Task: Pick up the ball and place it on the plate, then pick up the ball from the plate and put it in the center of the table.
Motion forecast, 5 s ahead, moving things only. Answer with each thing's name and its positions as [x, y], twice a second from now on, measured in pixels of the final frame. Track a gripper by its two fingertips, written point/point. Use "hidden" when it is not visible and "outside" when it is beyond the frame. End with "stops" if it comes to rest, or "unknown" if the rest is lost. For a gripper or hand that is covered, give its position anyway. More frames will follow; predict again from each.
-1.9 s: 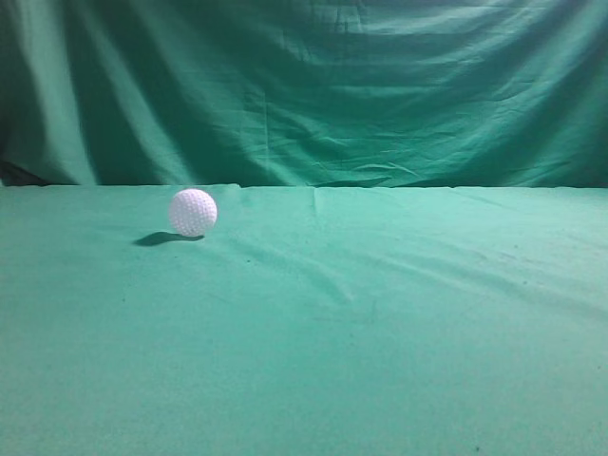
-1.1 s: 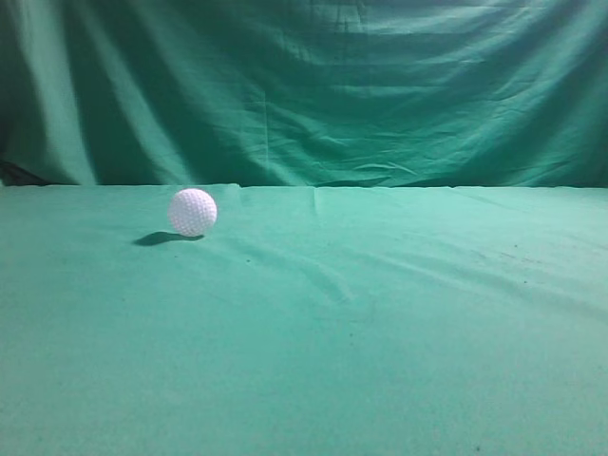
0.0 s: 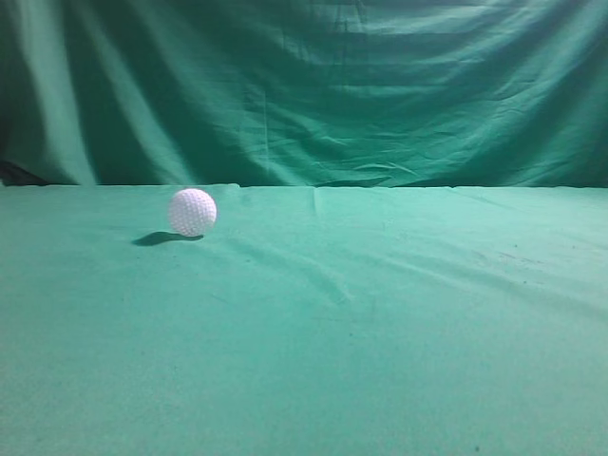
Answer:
white dimpled ball: [192, 213] [192, 213] [192, 213] [192, 213] [192, 213] [192, 213] [192, 213] [191, 212] [182, 211] [158, 166] [123, 45]
left gripper: outside outside outside outside [105, 99]/[125, 91] [153, 150]/[198, 152] [165, 176]/[229, 186] [151, 212]/[217, 223] [162, 219]/[208, 226] [143, 177]/[187, 183] [110, 59]/[158, 60]

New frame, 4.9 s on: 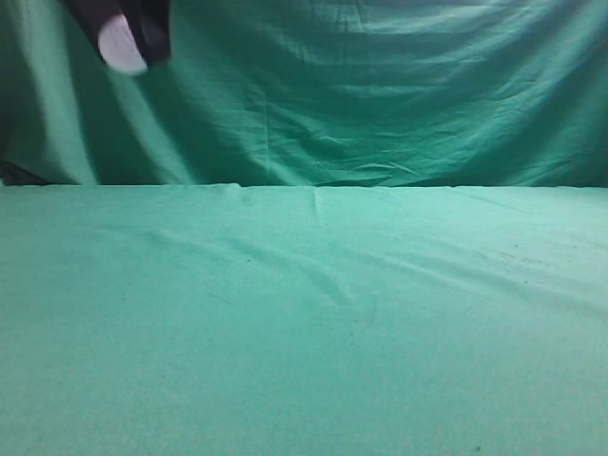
white dimpled ball: [123, 45] hidden hidden hidden hidden hidden hidden hidden hidden [285, 263] [419, 262]

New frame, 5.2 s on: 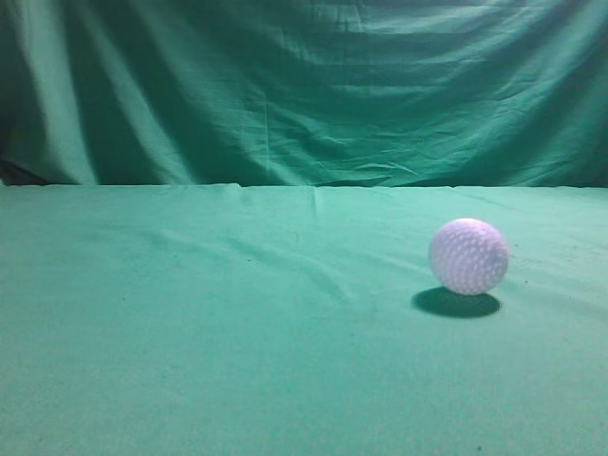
white dimpled ball: [468, 256] [487, 249] [479, 249] [478, 249] [479, 249] [480, 250] [424, 176] [319, 93] [193, 168] [185, 202] [189, 214]
right gripper: outside outside outside [496, 136]/[541, 140] [458, 205]/[530, 199] [443, 265]/[525, 253] [390, 191]/[454, 193] [293, 104]/[345, 111] [166, 182]/[219, 184] [158, 217]/[211, 214] [148, 170]/[225, 168]

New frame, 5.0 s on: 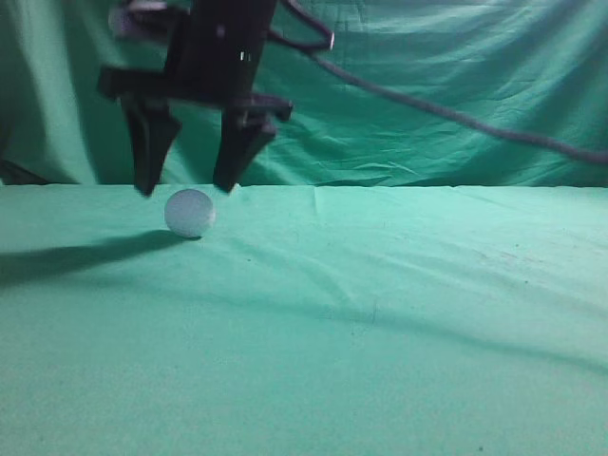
right gripper: [145, 193]/[224, 189] [167, 7]/[228, 21] outside outside outside outside outside outside outside outside outside

